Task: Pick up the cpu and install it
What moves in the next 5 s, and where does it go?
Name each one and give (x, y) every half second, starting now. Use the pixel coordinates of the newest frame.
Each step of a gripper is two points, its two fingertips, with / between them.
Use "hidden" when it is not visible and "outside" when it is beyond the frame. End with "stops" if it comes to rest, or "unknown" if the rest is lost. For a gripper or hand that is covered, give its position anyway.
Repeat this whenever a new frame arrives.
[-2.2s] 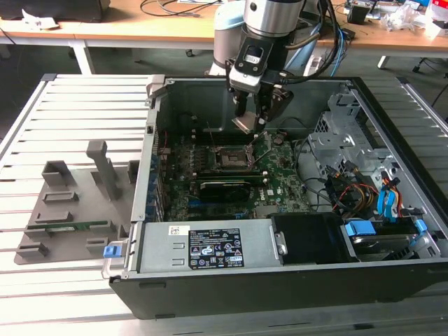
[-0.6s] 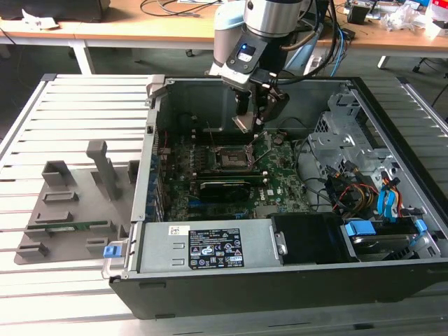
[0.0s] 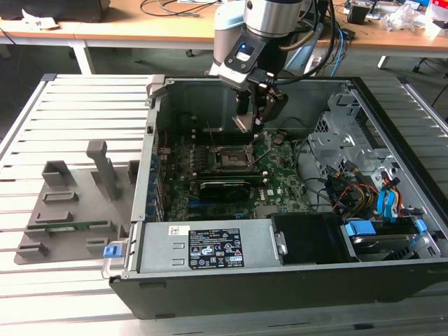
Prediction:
silver square CPU: (247, 123) (247, 123) (247, 123) (247, 123) (247, 123) (247, 123) (247, 125) (246, 128) (245, 130) stops
gripper: (252, 136)/(241, 122) (252, 137)/(241, 122) (251, 137)/(242, 121) (250, 138)/(243, 122) (249, 138)/(244, 122) (249, 139)/(244, 123) (248, 141)/(244, 125) (248, 143)/(243, 127) (248, 145)/(243, 129) stops

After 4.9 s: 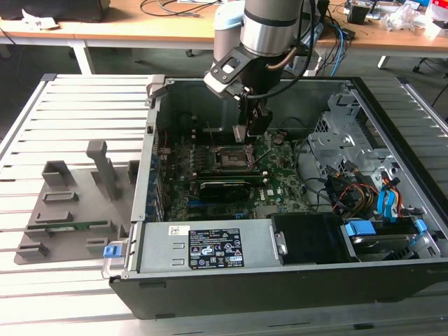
silver square CPU: (244, 133) (244, 134) (244, 135) (244, 137) (243, 139) (242, 141) (242, 143) (241, 145) (241, 147) (238, 149) (234, 152)
gripper: (247, 147)/(242, 132) (247, 148)/(242, 132) (247, 149)/(242, 133) (246, 150)/(242, 134) (246, 153)/(241, 138) (246, 154)/(241, 139) (245, 155)/(241, 139) (245, 157)/(240, 141) (244, 159)/(240, 144) (240, 161)/(235, 146) (236, 164)/(233, 150)

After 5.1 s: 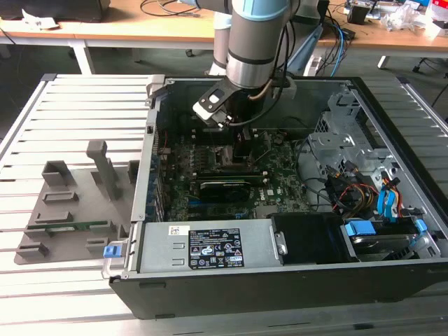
gripper: (235, 165)/(232, 150) (233, 168)/(230, 153) (233, 168)/(230, 154) (233, 169)/(230, 152) (233, 170)/(230, 153) (233, 168)/(230, 151) (233, 167)/(230, 150) (233, 164)/(231, 147) (233, 158)/(231, 147) (232, 152)/(232, 151) (232, 151)/(232, 151)

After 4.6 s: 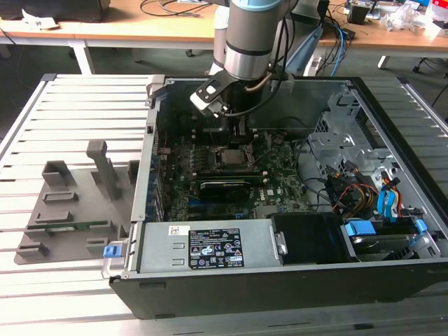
gripper: (232, 151)/(232, 151) (232, 151)/(232, 151) (233, 152)/(233, 152) (233, 146)/(233, 145) (234, 140)/(234, 139) (235, 129)/(235, 129) (235, 125)/(235, 124) (236, 118)/(236, 118) stops

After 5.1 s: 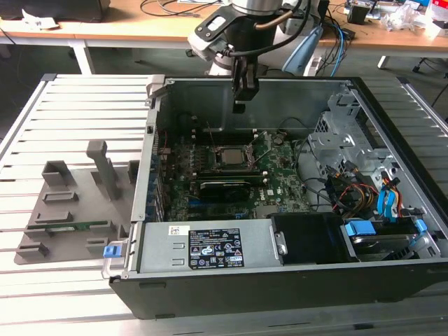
gripper: (236, 119)/(236, 119) (237, 120)/(237, 120) (243, 120)/(243, 119) (252, 119)/(252, 119) (263, 119)/(263, 119) (273, 119)/(273, 119) (282, 119)/(282, 119) (292, 119)/(292, 119) (300, 119)/(300, 118) (312, 119)/(312, 118) (319, 118)/(319, 118)

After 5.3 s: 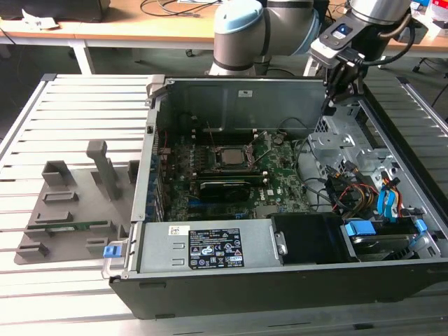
gripper: (326, 118)/(325, 118) (333, 118)/(333, 118) (338, 118)/(338, 118) (343, 118)/(343, 118) (350, 118)/(350, 118) (355, 118)/(355, 117) (358, 117)/(358, 117) (348, 118)/(348, 117) (324, 121)/(324, 120) (314, 126)/(314, 126) (311, 131)/(311, 131)

